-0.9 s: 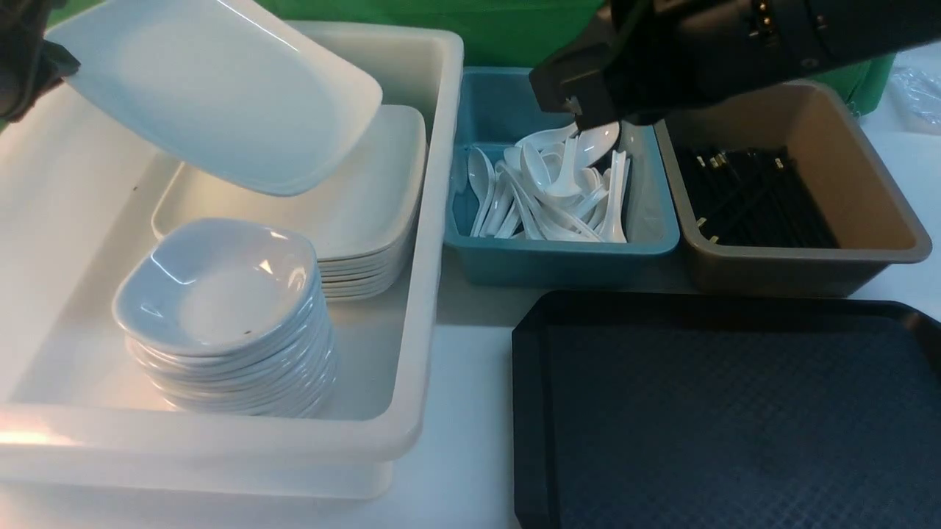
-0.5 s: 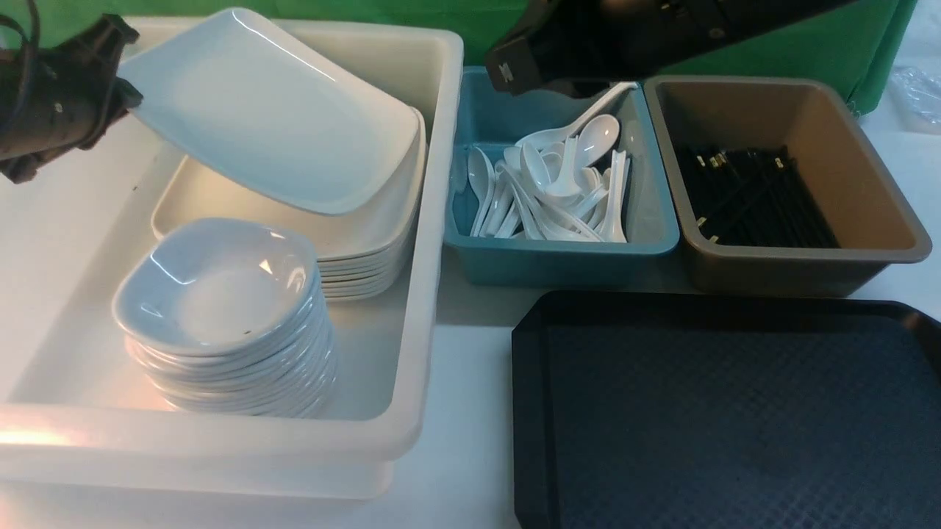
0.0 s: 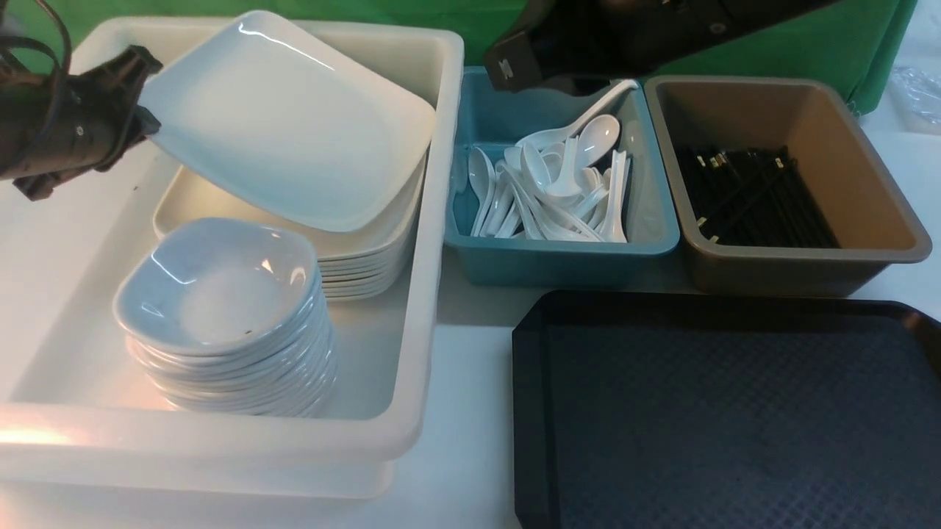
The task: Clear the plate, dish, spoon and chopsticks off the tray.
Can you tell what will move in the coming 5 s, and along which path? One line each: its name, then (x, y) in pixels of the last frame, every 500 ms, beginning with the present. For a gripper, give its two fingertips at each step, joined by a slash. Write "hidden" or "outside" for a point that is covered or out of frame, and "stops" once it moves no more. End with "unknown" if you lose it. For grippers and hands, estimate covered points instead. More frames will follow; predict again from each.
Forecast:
white square plate: (287, 122) (300, 140) (291, 172) stops
robot's left gripper: (151, 123)/(154, 121) (153, 165)/(174, 150) (148, 196)/(192, 175) (127, 134)/(141, 131) (178, 102)/(178, 102) (226, 335)/(226, 335) (156, 422)/(157, 422) (152, 420)/(152, 420) (139, 415)/(140, 416) (15, 373)/(16, 373) (1, 477)/(2, 477)
robot's right gripper: (495, 67)/(498, 66) (497, 79)/(501, 78) (502, 98)/(505, 97) (508, 63)/(512, 62) outside outside outside stops

